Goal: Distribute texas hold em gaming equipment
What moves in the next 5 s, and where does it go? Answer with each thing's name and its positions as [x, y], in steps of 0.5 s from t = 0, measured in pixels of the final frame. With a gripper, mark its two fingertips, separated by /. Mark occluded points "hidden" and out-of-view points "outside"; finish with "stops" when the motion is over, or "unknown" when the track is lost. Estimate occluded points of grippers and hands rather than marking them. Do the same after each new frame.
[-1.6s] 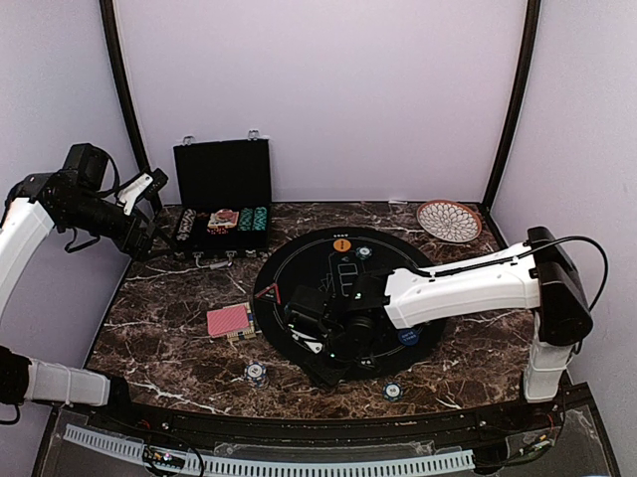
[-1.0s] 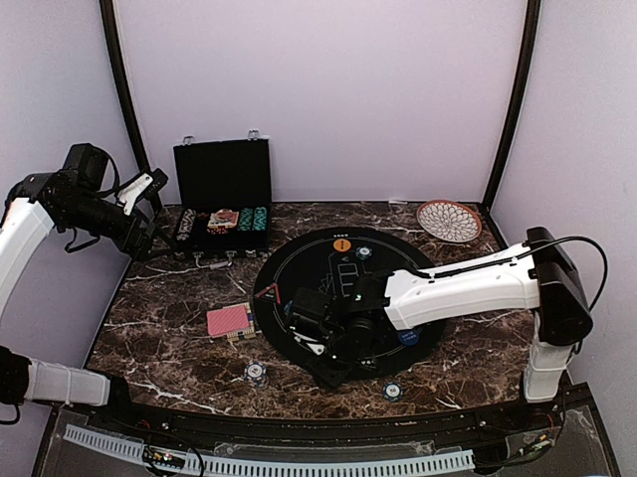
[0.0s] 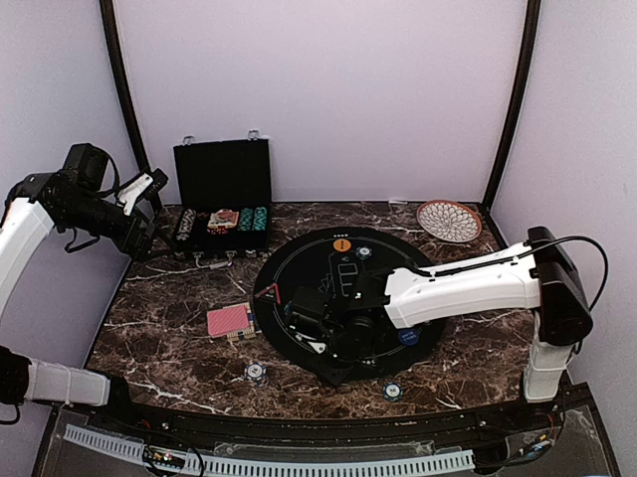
robot's right gripper: [322, 381]/[335, 368] [322, 337]/[338, 326] [371, 247]/[387, 244] [379, 259]/[393, 257] [378, 258]/[391, 256] [371, 244]/[393, 241] [329, 302]/[356, 287] [312, 385]/[344, 356] [317, 393]/[343, 367] [320, 389]/[339, 368] [324, 385]/[337, 372]

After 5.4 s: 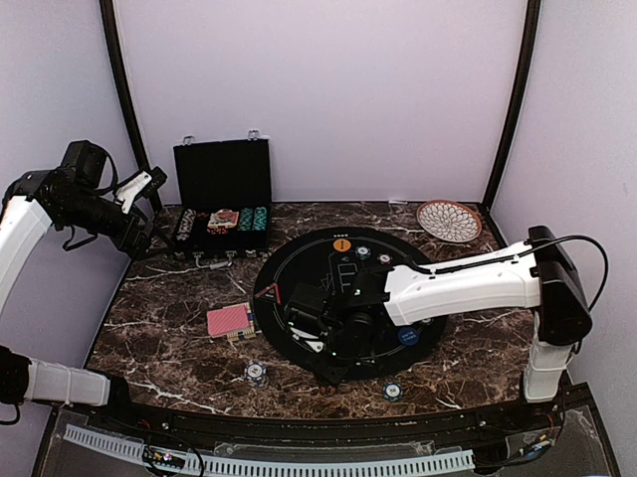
robot's right gripper: [320, 379]/[333, 366] [298, 333]/[312, 323] [293, 344]/[306, 334] [289, 341]/[311, 325] [308, 357]/[335, 335] [317, 387]/[345, 360] [320, 393]/[341, 371] [323, 390]/[338, 375] [324, 385]/[336, 373] [357, 354]/[371, 345] [384, 361]/[397, 353]

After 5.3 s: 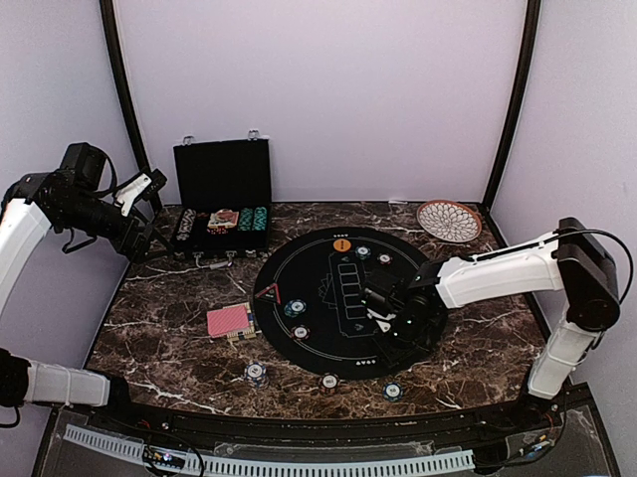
robot's right gripper: [381, 361]/[400, 351] [335, 327]/[363, 310] [243, 362]/[273, 331] [245, 379]/[268, 345] [250, 386]/[270, 354] [251, 382]/[267, 356] [249, 384]/[263, 360] [252, 381]/[261, 365] [255, 378]/[264, 362] [284, 299]/[297, 287] [340, 261]/[354, 254]

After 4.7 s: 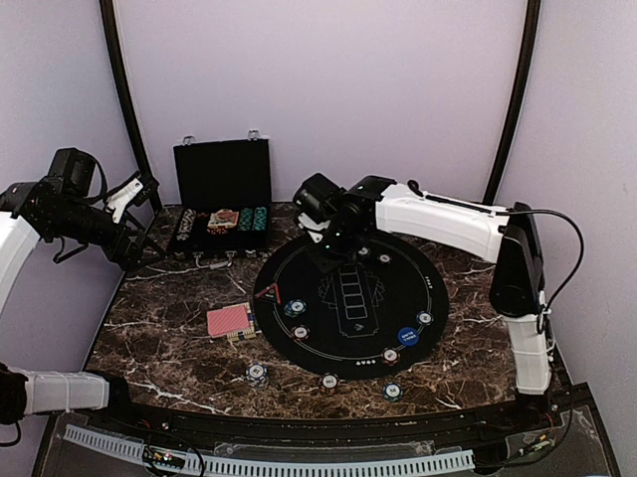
robot's right gripper: [316, 271]/[330, 262] [341, 266]/[355, 260] [338, 261]/[351, 256] [328, 261]/[350, 254] [284, 265]/[310, 251] [253, 374]/[277, 340] [246, 394]/[265, 359] [249, 388]/[266, 356] [254, 391]/[269, 364] [251, 387]/[264, 364] [252, 383]/[260, 366]

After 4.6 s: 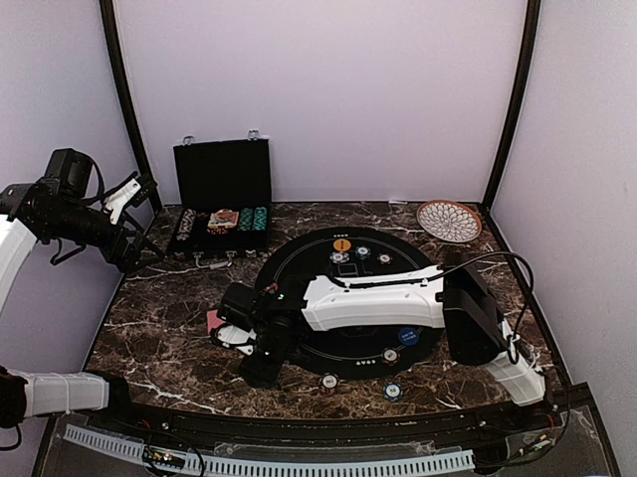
robot's right gripper: [251, 386]/[262, 364] [252, 382]/[260, 367] [254, 378]/[262, 363] [267, 299]/[280, 287] [289, 277]/[303, 270] [288, 289]/[301, 282] [281, 290]/[304, 279] [247, 286]/[274, 266] [238, 375]/[261, 342] [250, 391]/[268, 358] [252, 389]/[265, 365]

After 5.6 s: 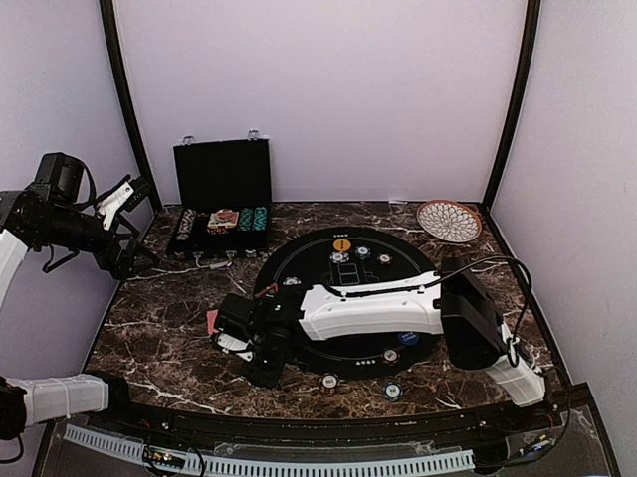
robot's left gripper: [138, 234]/[159, 262] [138, 234]/[159, 262] [144, 241]/[164, 269] [151, 246]/[169, 273] [166, 266]/[181, 295] [187, 288]/[197, 317] [207, 296]/[212, 329] [218, 300]/[219, 335] [219, 303]/[220, 337] [219, 304]/[221, 339] [219, 308]/[222, 342]
robot's right gripper: [255, 382]/[263, 367] [255, 358]/[265, 343] [351, 324]/[365, 315] [365, 330]/[380, 322] [370, 337]/[385, 329] [354, 323]/[382, 310] [332, 287]/[367, 282] [332, 284]/[371, 281] [333, 280]/[373, 279] [334, 281]/[374, 279] [336, 286]/[375, 284]

